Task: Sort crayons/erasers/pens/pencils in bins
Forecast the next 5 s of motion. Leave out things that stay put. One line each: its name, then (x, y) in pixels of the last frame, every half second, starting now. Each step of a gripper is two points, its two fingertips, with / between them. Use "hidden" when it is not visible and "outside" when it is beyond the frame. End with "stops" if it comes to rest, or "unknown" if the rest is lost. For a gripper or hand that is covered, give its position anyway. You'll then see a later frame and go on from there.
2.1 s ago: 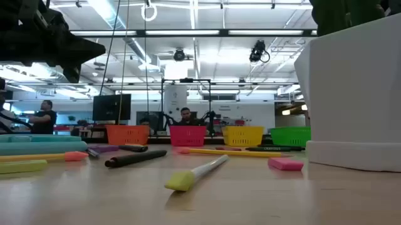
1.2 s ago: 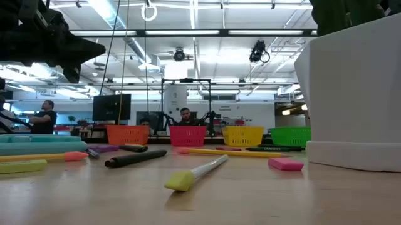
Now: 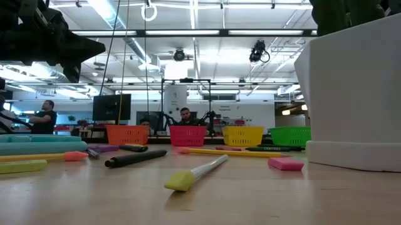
robot's left gripper: (106, 50)/(105, 48) (111, 45)/(110, 43) (156, 49)/(157, 46) (197, 22)/(198, 20) outside outside outside outside outside outside outside
robot's right gripper: (315, 50)/(315, 50) (314, 52)/(314, 52) (311, 58)/(311, 58) (310, 42)/(310, 42) (313, 10)/(312, 14) (257, 28)/(265, 41) (244, 71)/(256, 76) (267, 109)/(278, 111) (263, 110)/(274, 113) (270, 123)/(281, 124) (291, 139)/(301, 139)

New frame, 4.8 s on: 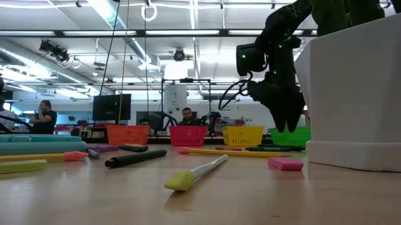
black pen: (281, 148) (281, 148) (280, 148) (278, 148) (278, 148) (272, 135) (261, 101) (284, 99) (300, 109) (297, 119) (298, 126)
robot's right gripper: (284, 132)/(294, 132) (293, 145)/(303, 145) (288, 145)/(294, 145) (290, 151)/(295, 150) (291, 150)/(294, 150) (282, 132)/(285, 133) (274, 97)/(277, 97) (296, 96)/(298, 96) (310, 109)/(312, 109) (307, 118)/(309, 118) (305, 125)/(307, 125)

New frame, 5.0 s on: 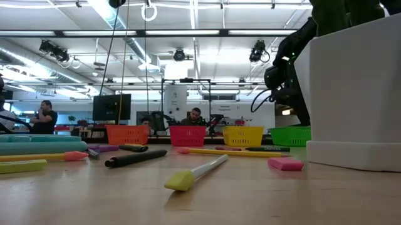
dark green crayon: (268, 149) (268, 149) (268, 149) (268, 149) (268, 149) (268, 149) (268, 149) (268, 149) (268, 149) (267, 149) (261, 144)
robot's right gripper: (305, 125)/(307, 125) (307, 129)/(309, 129) (307, 134)/(309, 134) (306, 133)/(311, 134) (287, 99)/(291, 101) (262, 90)/(264, 94) (261, 128)/(262, 130) (257, 140)/(255, 140) (262, 150)/(259, 149) (259, 153)/(258, 153) (255, 147)/(254, 147)

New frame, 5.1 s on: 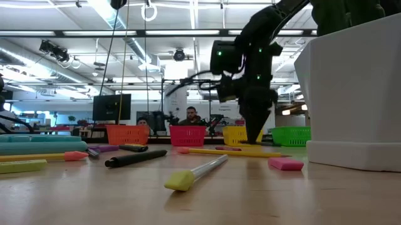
dark green crayon: (260, 143) (252, 122) (236, 108) (236, 107) hidden hidden hidden hidden hidden hidden hidden
robot's left gripper: outside outside outside outside outside outside outside outside outside (126, 36)/(130, 32) (124, 48)/(128, 43)
robot's right gripper: (251, 141)/(251, 141) (243, 119)/(244, 120) (224, 99)/(225, 100) (233, 113)/(234, 113) (235, 129)/(236, 129) (237, 134)/(238, 134) (238, 137)/(240, 137) (240, 141)/(242, 141) (231, 134)/(235, 135) (224, 112)/(228, 113) (218, 87)/(223, 90)

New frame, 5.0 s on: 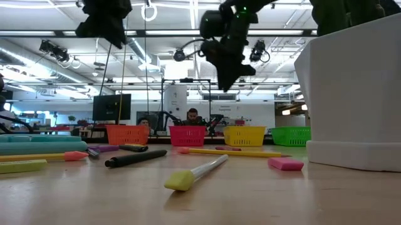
red crayon: (228, 149) (228, 149) (228, 149) (228, 149) (229, 149) (229, 145) (227, 135) (223, 122) (236, 111) (244, 124) hidden
robot's left gripper: (124, 48)/(128, 43) (137, 28)/(140, 22) (142, 4)/outside (143, 3)/outside outside outside outside outside outside outside outside
robot's right gripper: (218, 87)/(223, 90) (220, 115)/(227, 117) (220, 132)/(227, 134) (224, 143)/(231, 145) (228, 149)/(235, 151) (232, 151)/(236, 152) (228, 143)/(232, 144) (222, 119)/(225, 120) (237, 110)/(239, 111) (243, 125)/(245, 125) (244, 137)/(246, 137)

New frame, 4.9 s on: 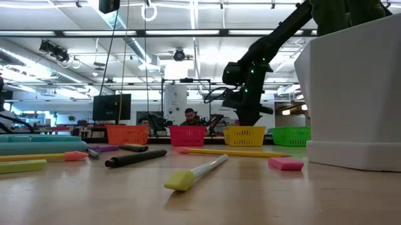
robot's left gripper: outside outside outside outside outside (170, 19)/(170, 10) (182, 65)/(177, 60) (191, 114)/(185, 113) (189, 137)/(179, 137) (190, 152)/(182, 154) (184, 157)/(180, 159)
robot's right gripper: (243, 135)/(245, 135) (241, 138)/(243, 139) (241, 138)/(243, 138) (241, 139)/(243, 139) (242, 138)/(246, 139) (243, 81)/(247, 84) (257, 62)/(261, 65) (275, 34)/(279, 39) (298, 19)/(301, 24) (300, 20)/(304, 25) (300, 17)/(304, 21)

